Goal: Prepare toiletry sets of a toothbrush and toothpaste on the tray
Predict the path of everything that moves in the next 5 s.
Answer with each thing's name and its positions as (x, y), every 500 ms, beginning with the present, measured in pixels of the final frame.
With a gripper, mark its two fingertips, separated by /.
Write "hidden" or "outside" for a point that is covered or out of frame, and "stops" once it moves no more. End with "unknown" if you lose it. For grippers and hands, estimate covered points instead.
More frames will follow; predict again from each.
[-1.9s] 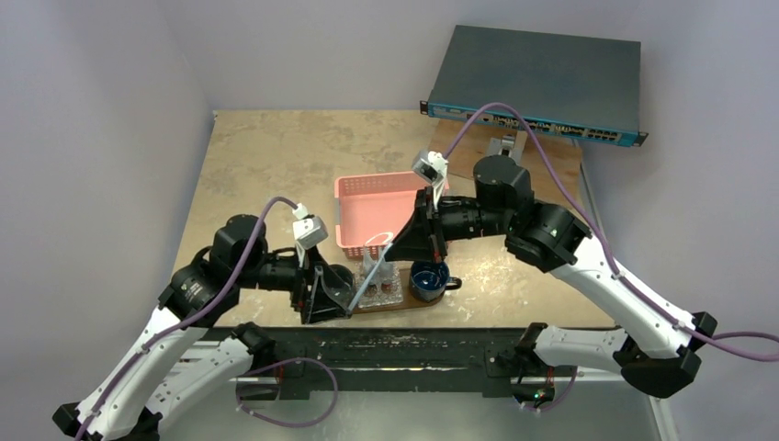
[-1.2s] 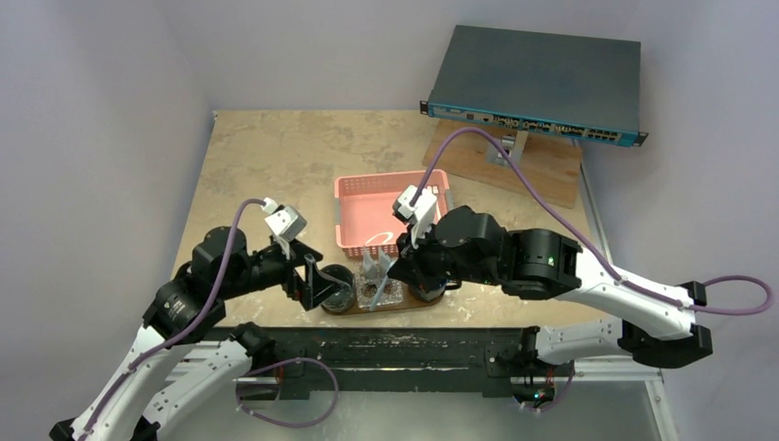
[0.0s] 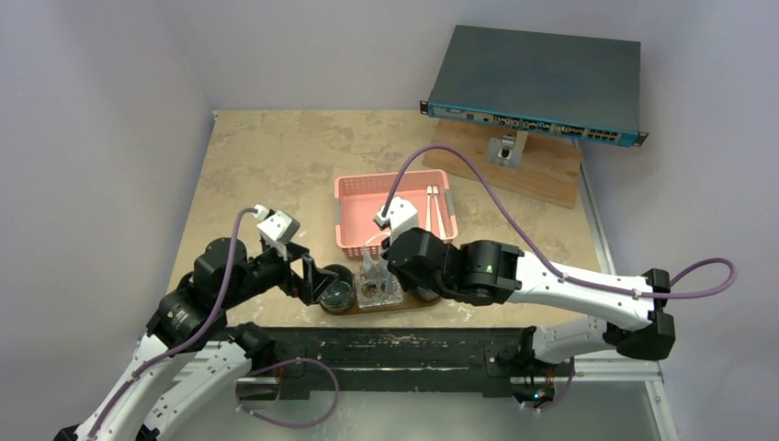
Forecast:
light blue toothbrush: (388, 273) (393, 279) (397, 284) (398, 287) (397, 290) (395, 293) stops
robot's right gripper: (391, 264)/(392, 263) (397, 270)/(398, 270) (396, 281)/(397, 281) (399, 281)/(400, 281) (397, 289)/(398, 288) (400, 295)/(401, 294) (400, 298)/(412, 293) (408, 275)/(423, 271) (412, 240)/(429, 237) (412, 221)/(429, 218) (413, 214)/(432, 210)

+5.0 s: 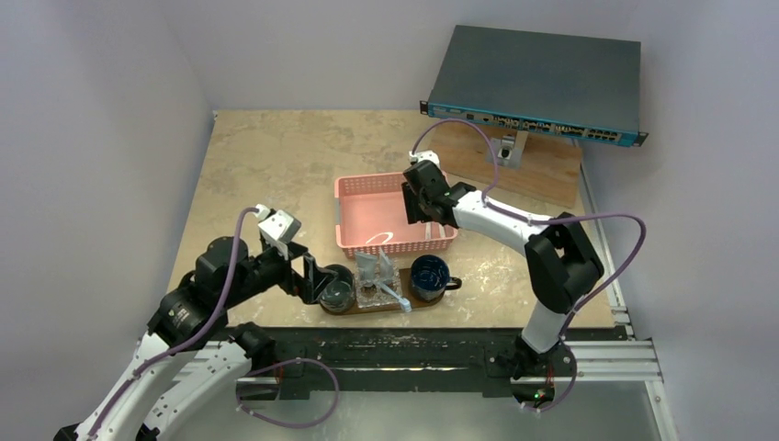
white toothbrush: (428, 212) (428, 212) (430, 212) (425, 213) (422, 211) (420, 191) (411, 195) (396, 228) (387, 263) (383, 267) (377, 266)
robot's left gripper: (309, 250)/(337, 273) (311, 250)/(339, 271) (312, 249)/(340, 270) (311, 249)/(340, 269) (311, 249)/(340, 269) (314, 239)/(344, 260) (325, 217)/(353, 241) (340, 212)/(363, 238) (344, 211)/(359, 234) (352, 232)/(358, 249) (349, 245)/(352, 257)
robot's right gripper: (413, 214)/(433, 210) (414, 216)/(434, 212) (415, 217)/(431, 214) (423, 214)/(423, 214) (421, 206)/(421, 206) (417, 186)/(417, 186) (406, 191)/(406, 191) (389, 226)/(389, 226) (383, 262)/(383, 262) (374, 269)/(374, 269) (371, 267)/(371, 267)

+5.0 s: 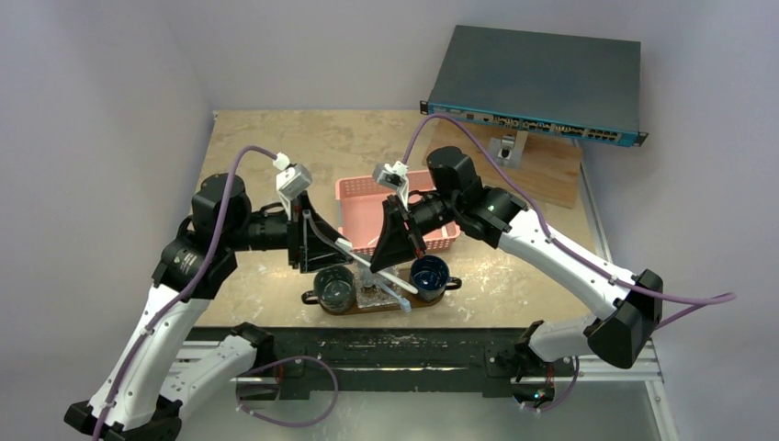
white toothbrush: (376, 266) (376, 267) (376, 269) (375, 271) (371, 272) (360, 283) (346, 282) (350, 273) (355, 275) (361, 278) (364, 281)
robot's left gripper: (349, 245)/(352, 257) (346, 247)/(349, 257) (346, 247)/(348, 256) (347, 251)/(347, 253) (343, 253)/(343, 255) (336, 268)/(337, 270) (337, 269)/(339, 271) (344, 262)/(346, 264) (352, 265)/(355, 267) (362, 269)/(364, 271) (368, 273)/(370, 275)
robot's right gripper: (371, 267)/(371, 267) (370, 270)/(370, 270) (369, 272)/(369, 272) (370, 272)/(370, 272) (375, 277)/(370, 263) (373, 261)/(374, 242) (382, 233)/(393, 217) (385, 231)/(399, 216) (385, 232)/(399, 218) stops

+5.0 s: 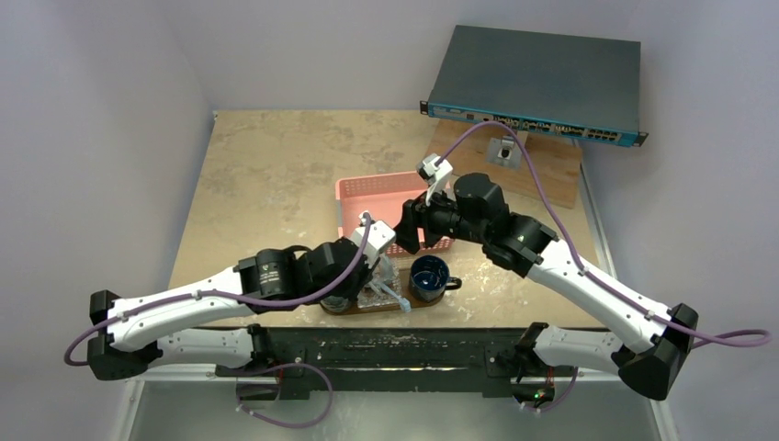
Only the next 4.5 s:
robot's left gripper: (369, 273)/(371, 275) (372, 274)/(374, 276) (374, 275)/(377, 278) (374, 276)/(379, 281) (373, 277)/(380, 284) (368, 265)/(383, 280) (348, 231)/(368, 247) (293, 195)/(318, 202) (264, 203)/(288, 206) (267, 232)/(289, 236)
robot's right gripper: (388, 234)/(403, 221) (389, 237)/(405, 224) (392, 242)/(408, 229) (394, 243)/(410, 230) (395, 245)/(411, 232) (401, 236)/(421, 225) (414, 203)/(441, 196) (460, 166)/(491, 167) (493, 170)/(528, 174) (482, 200)/(518, 201)

